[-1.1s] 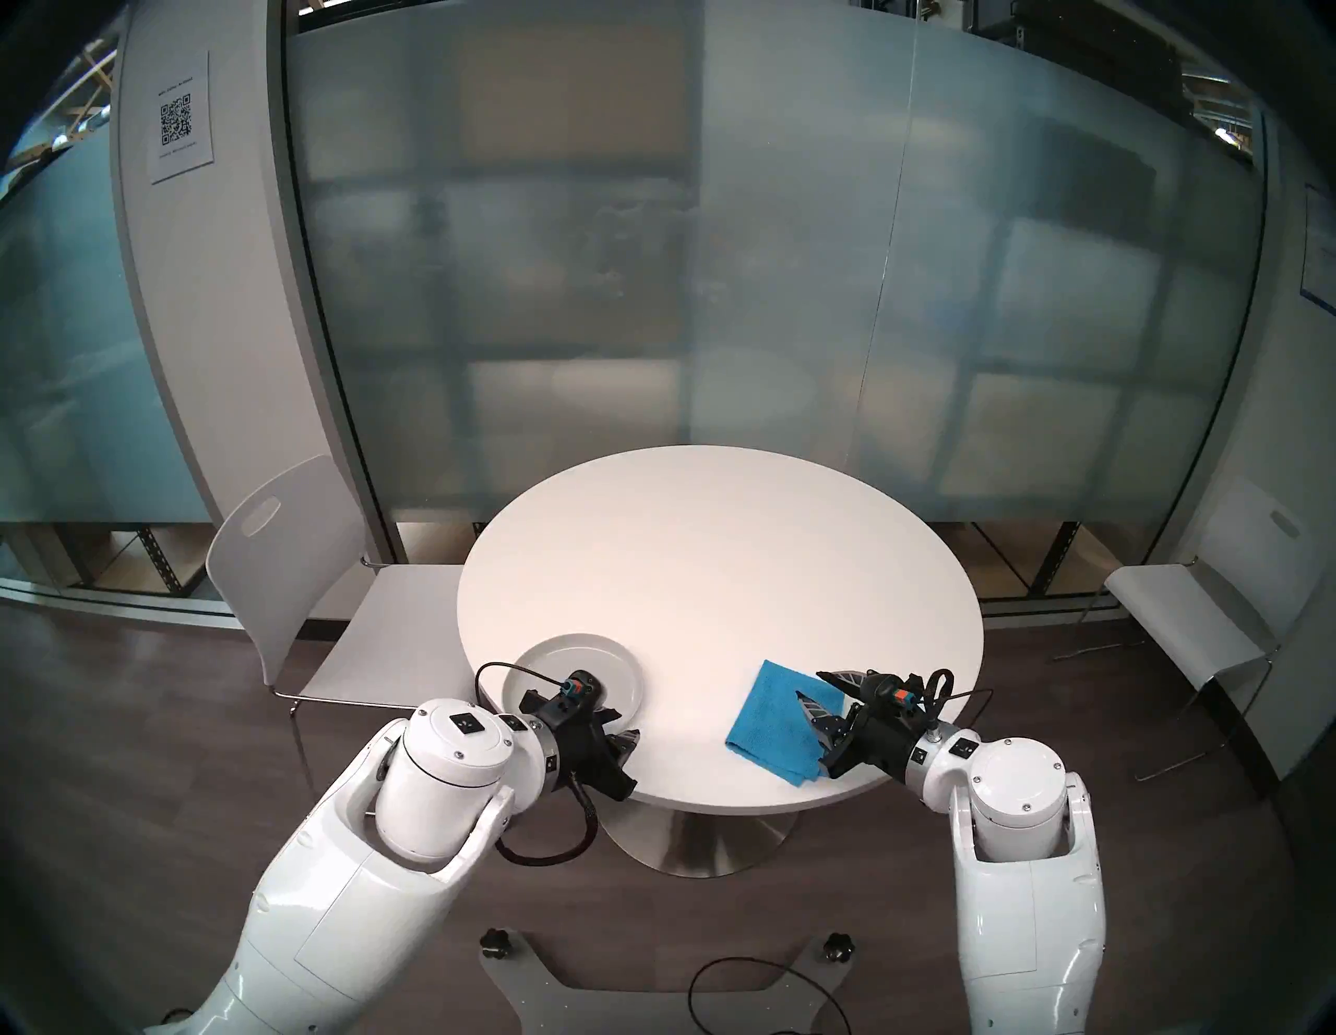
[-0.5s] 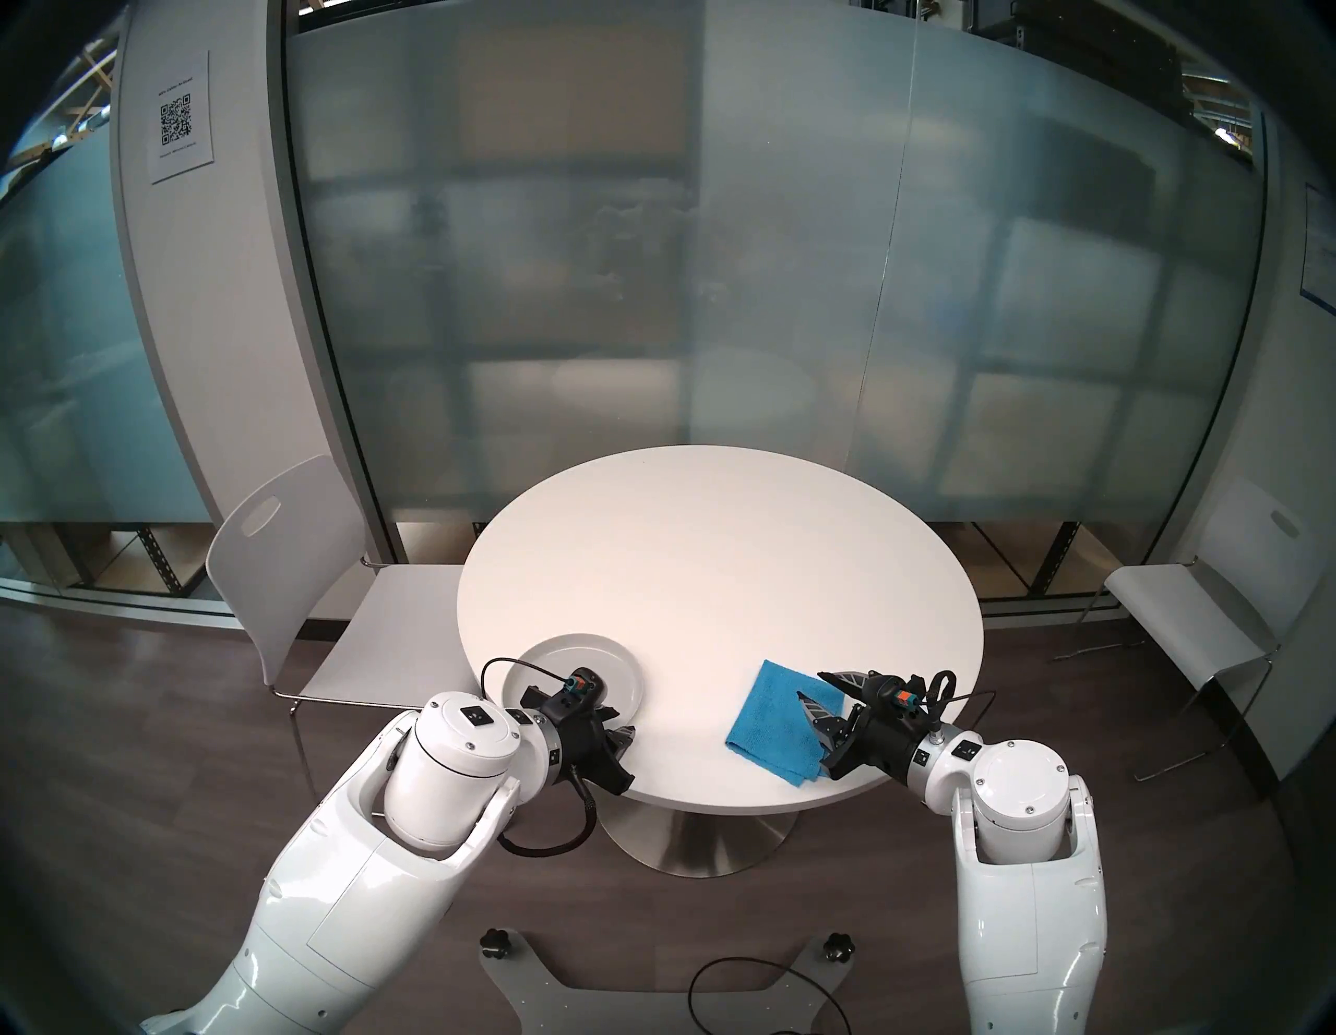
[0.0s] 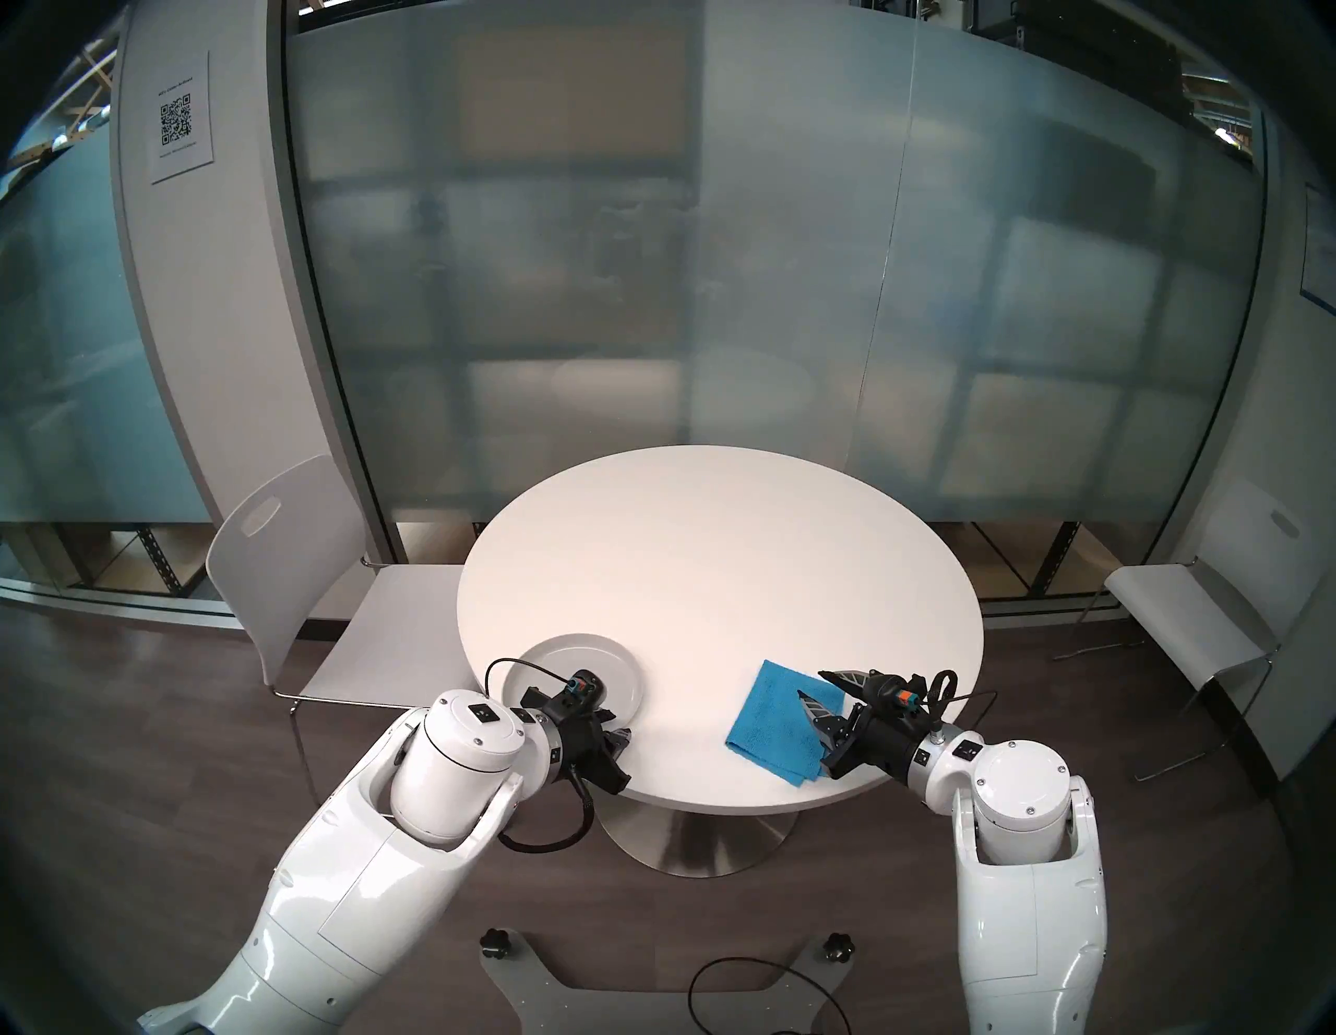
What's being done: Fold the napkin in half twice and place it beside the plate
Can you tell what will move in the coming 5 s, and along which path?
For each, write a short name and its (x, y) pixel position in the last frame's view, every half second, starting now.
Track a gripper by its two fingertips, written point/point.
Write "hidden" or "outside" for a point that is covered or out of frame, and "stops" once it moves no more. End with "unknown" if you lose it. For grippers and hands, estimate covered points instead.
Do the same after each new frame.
white round plate: (574, 689) (574, 689) (578, 689) (586, 689) (602, 690) (625, 693) (640, 694) stops
robot's left gripper: (611, 712)/(633, 730) (614, 713)/(632, 730) (615, 720)/(631, 736) (621, 724)/(631, 734) (644, 732)/(652, 741) (673, 737)/(681, 746) (683, 735)/(690, 745) (682, 727)/(690, 737) (679, 729)/(693, 747) (676, 695)/(709, 734) (656, 638)/(704, 679)

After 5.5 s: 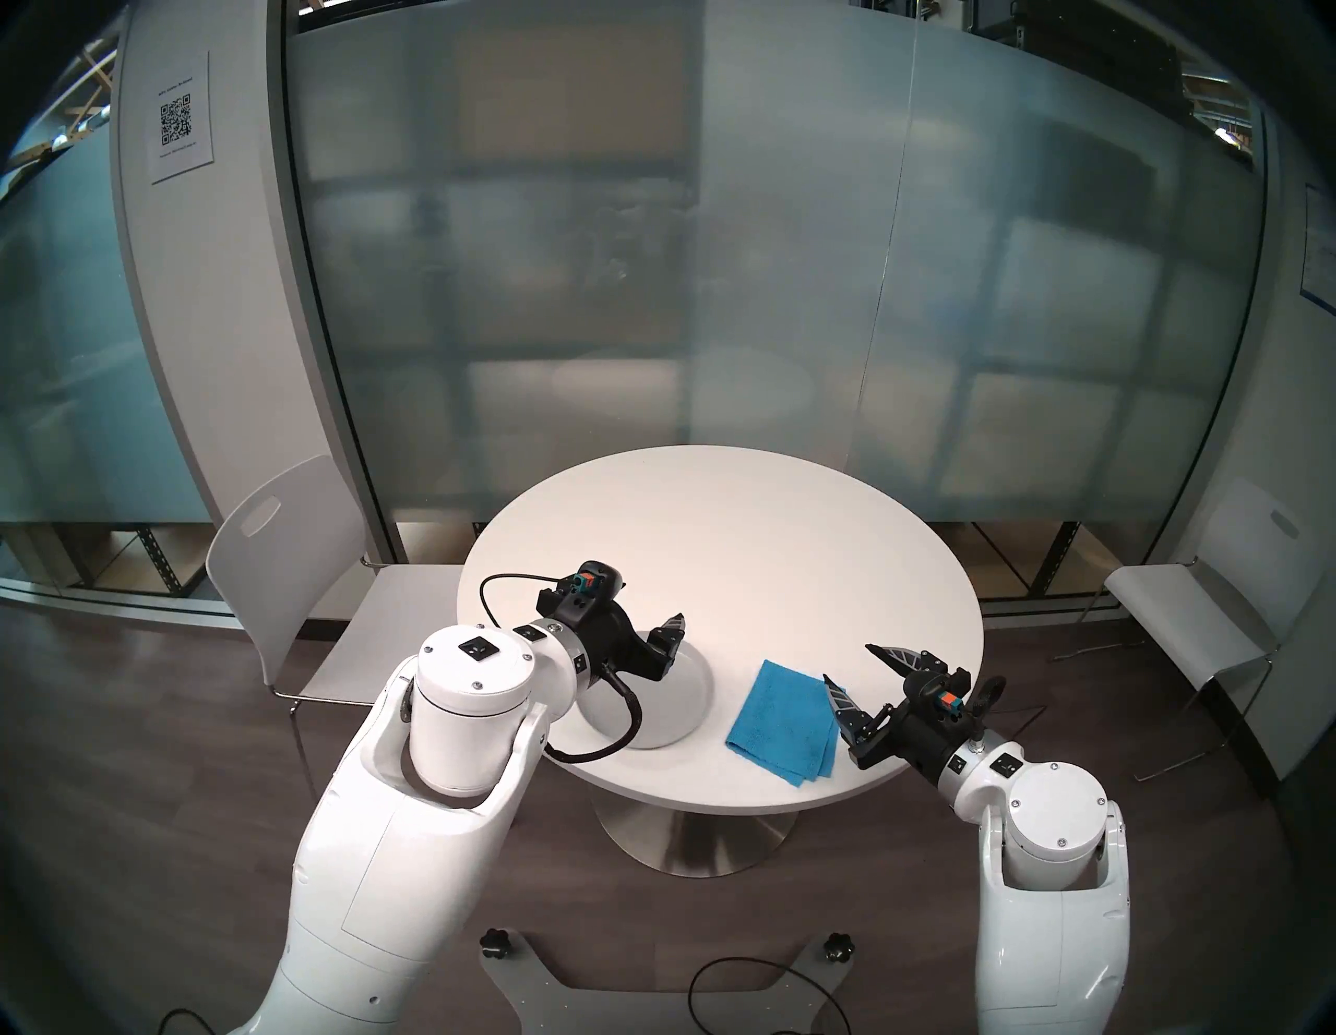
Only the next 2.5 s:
robot's left gripper: (625, 584)/(681, 614) (597, 551)/(659, 571) (577, 552)/(641, 564) stops
robot's right gripper: (868, 650)/(826, 679) (897, 641)/(848, 663) (914, 640)/(860, 657) stops

